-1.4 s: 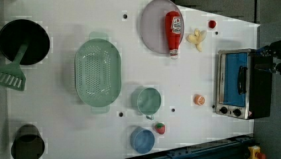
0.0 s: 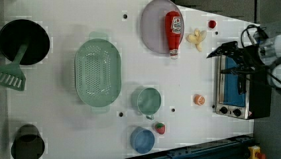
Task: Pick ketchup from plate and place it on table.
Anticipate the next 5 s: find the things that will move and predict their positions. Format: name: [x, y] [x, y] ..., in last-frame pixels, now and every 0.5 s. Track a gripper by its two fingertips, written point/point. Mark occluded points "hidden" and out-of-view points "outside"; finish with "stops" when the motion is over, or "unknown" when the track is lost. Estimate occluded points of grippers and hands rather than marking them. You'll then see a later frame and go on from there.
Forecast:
red ketchup bottle: [173, 33] [173, 33] [173, 33] [173, 32] [174, 30] [176, 28] [183, 29] [218, 40] [233, 56] [205, 75] [189, 82]
black robot gripper: [207, 58]/[220, 72] [193, 48]/[207, 58] [183, 42]/[196, 49] [174, 36]/[185, 41] [171, 33]/[181, 36] [171, 31]/[181, 34] [176, 32]/[187, 35] [209, 43]/[220, 45] [223, 58]/[234, 60] [197, 77]/[207, 79] [182, 83]/[192, 86]

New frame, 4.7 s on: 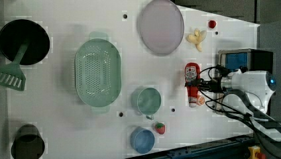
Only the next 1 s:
red ketchup bottle: [192, 83] [186, 81] [183, 84]
black robot gripper: [185, 85]/[195, 87] [180, 81]/[191, 85] [190, 73]/[201, 80]

